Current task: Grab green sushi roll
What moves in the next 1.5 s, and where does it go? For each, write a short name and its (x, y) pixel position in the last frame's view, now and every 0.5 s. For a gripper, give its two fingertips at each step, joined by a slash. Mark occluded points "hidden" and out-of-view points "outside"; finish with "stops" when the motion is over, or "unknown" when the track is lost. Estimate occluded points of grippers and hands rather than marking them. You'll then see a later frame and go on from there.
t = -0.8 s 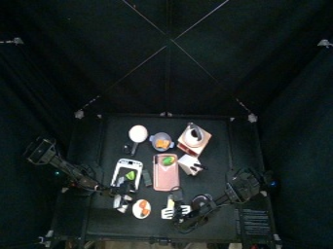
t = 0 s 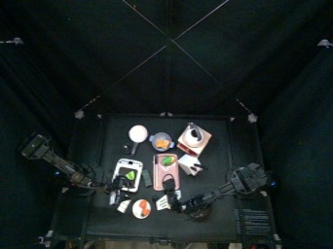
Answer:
robot's right gripper: (150, 195)/(159, 190) (146, 177)/(155, 173) (142, 175)/(153, 169) (141, 181)/(151, 175)

